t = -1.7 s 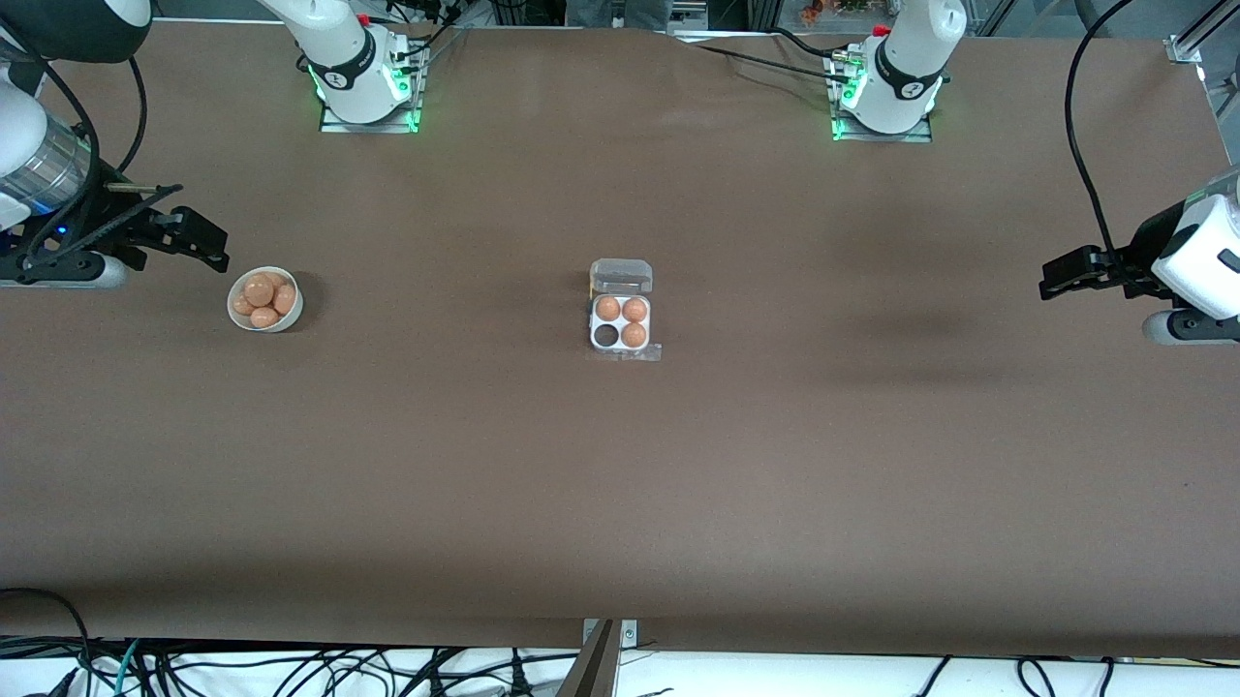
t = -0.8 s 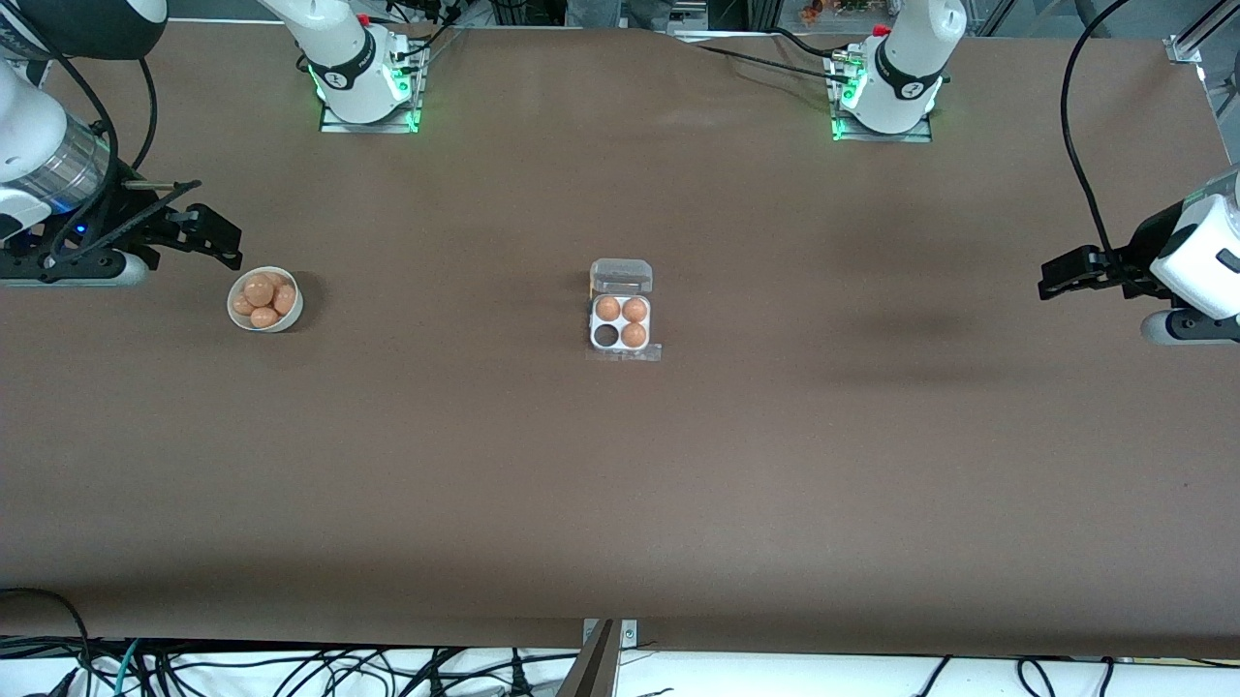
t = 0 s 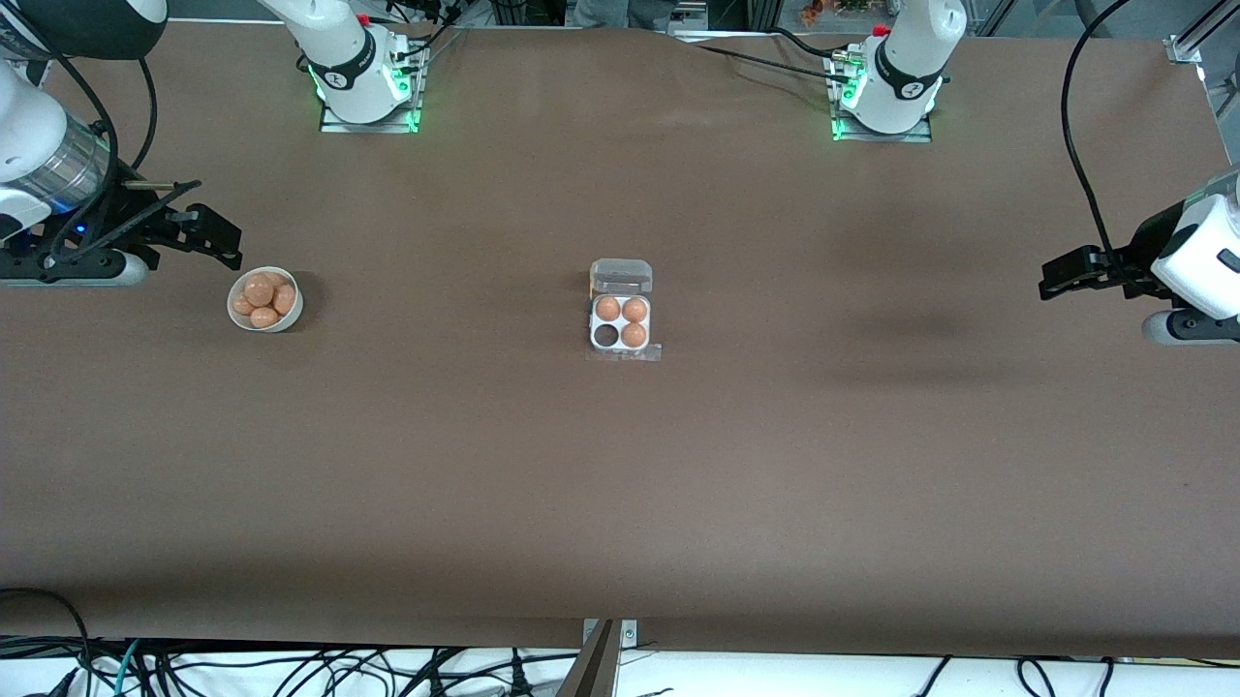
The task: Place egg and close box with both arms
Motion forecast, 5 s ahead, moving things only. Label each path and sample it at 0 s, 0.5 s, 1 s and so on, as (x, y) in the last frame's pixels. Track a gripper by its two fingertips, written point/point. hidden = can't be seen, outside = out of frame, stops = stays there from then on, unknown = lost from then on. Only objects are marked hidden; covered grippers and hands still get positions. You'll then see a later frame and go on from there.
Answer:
robot's right gripper: (158, 263)/(234, 263) (158, 263)/(233, 263) (160, 263)/(235, 263) (202, 282)/(268, 284) (208, 296)/(266, 298) (220, 295)/(274, 297) (226, 291)/(276, 298) (237, 286)/(285, 295) (243, 284)/(280, 292) stops

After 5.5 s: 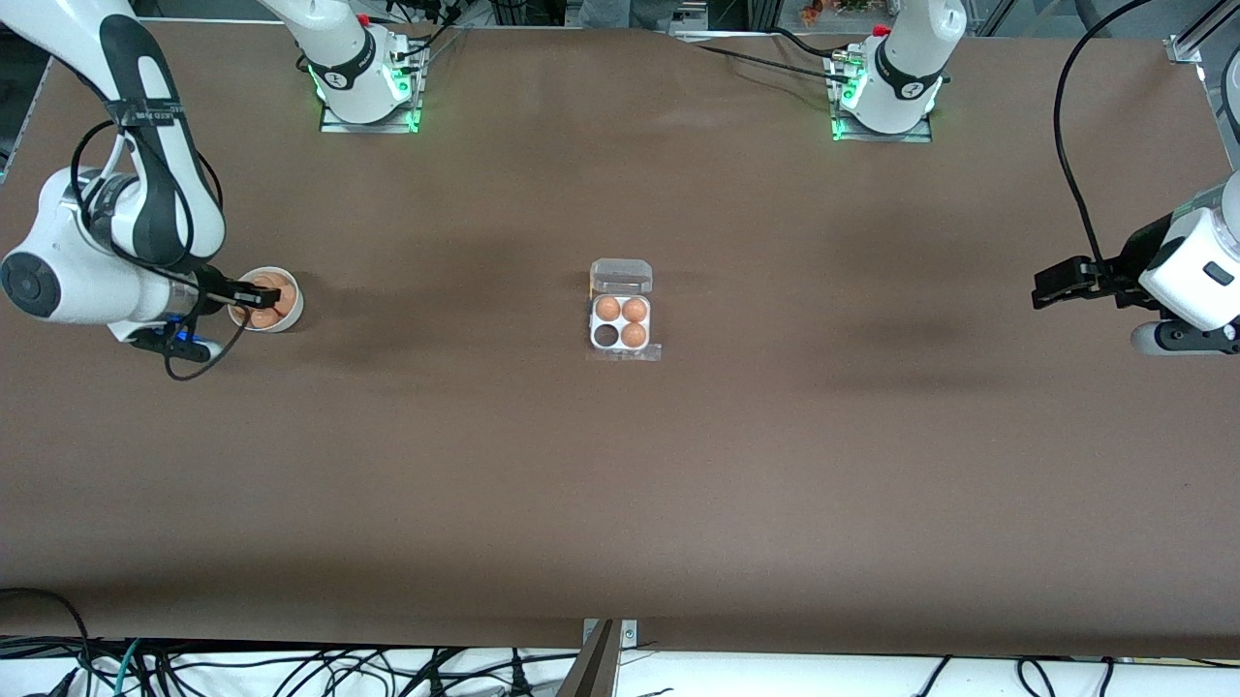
brown egg: (267, 288) (378, 303) (482, 300) (554, 304) (593, 311) (604, 323) (611, 326) stops
robot's left gripper: (1038, 300)/(1115, 298) (1038, 300)/(1116, 298) (1039, 300)/(1116, 298) (1039, 300)/(1116, 298) (1039, 300)/(1116, 298) (1039, 300)/(1116, 298) (1039, 300)/(1116, 298) (1038, 300)/(1116, 298) (1024, 300)/(1078, 300) (920, 271)/(925, 271) (789, 243)/(790, 243)
robot's right gripper: (253, 288)/(277, 294) (366, 300)/(388, 311) (479, 290)/(495, 308) (553, 291)/(566, 313) (596, 299)/(608, 322) (600, 311)/(611, 333) (612, 313)/(624, 334) (607, 310)/(623, 341) (577, 323)/(604, 361) (412, 368)/(466, 379) (323, 356)/(389, 361)

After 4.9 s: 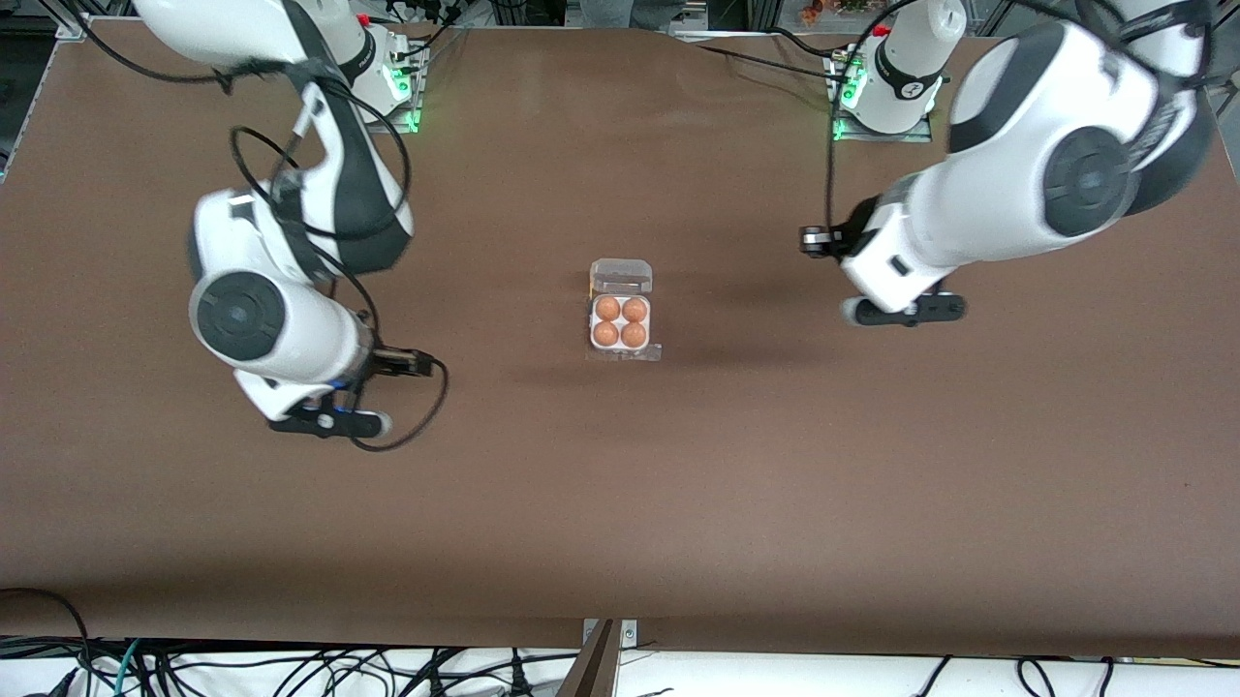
clear plastic egg box lid: (620, 277) (620, 277) (620, 277) (620, 277) hidden hidden (620, 283) (620, 301) (620, 318) stops
robot's left gripper: (813, 248)/(813, 248) (719, 225)/(720, 225) (671, 230)/(672, 230) (646, 223)/(646, 223) (644, 228)/(645, 228) (647, 234)/(648, 234) (638, 244)/(639, 244) (641, 278)/(642, 278) (686, 334)/(714, 328) (803, 378)/(860, 364) (893, 406)/(959, 388)
robot's right gripper: (348, 363)/(412, 368) (206, 288)/(277, 299) (151, 243)/(227, 248) (127, 251)/(206, 251) (127, 264)/(206, 264) (130, 270)/(208, 269) stops

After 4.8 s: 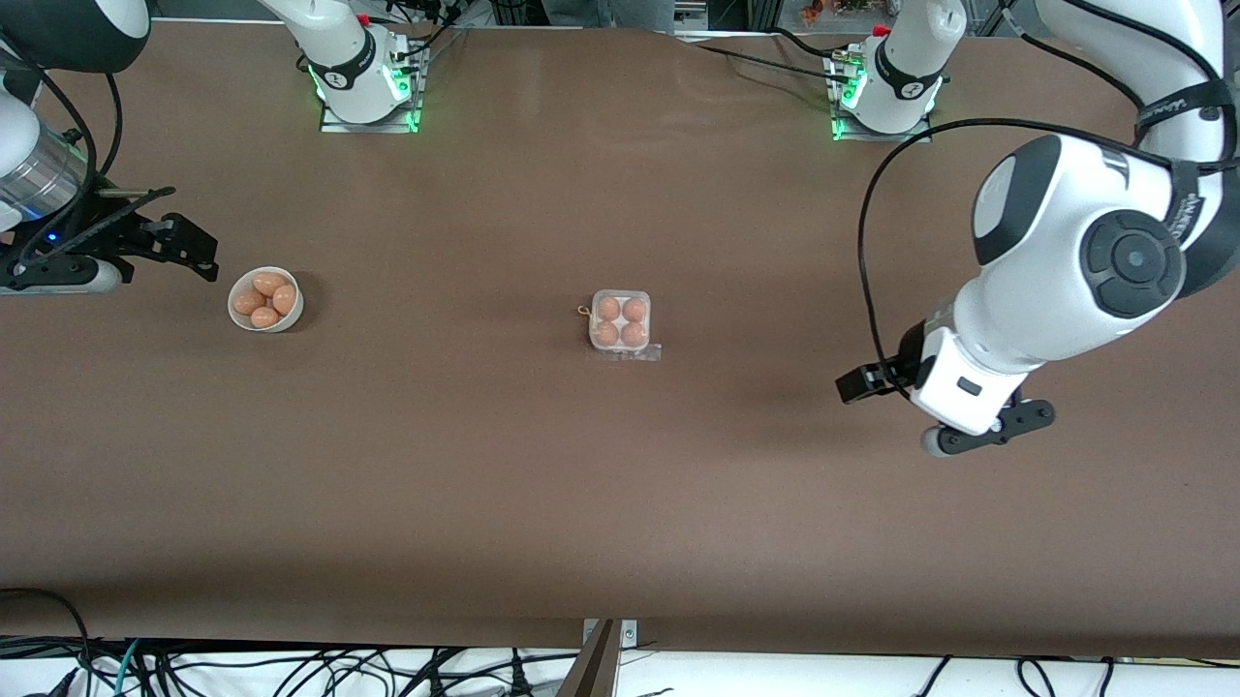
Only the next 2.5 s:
robot's left gripper: (848, 395)/(910, 377) (961, 403)/(1033, 390) (1049, 334)/(1128, 328) (1030, 279)/(1104, 275) (1023, 271)/(1096, 267) (1026, 269)/(1099, 265)

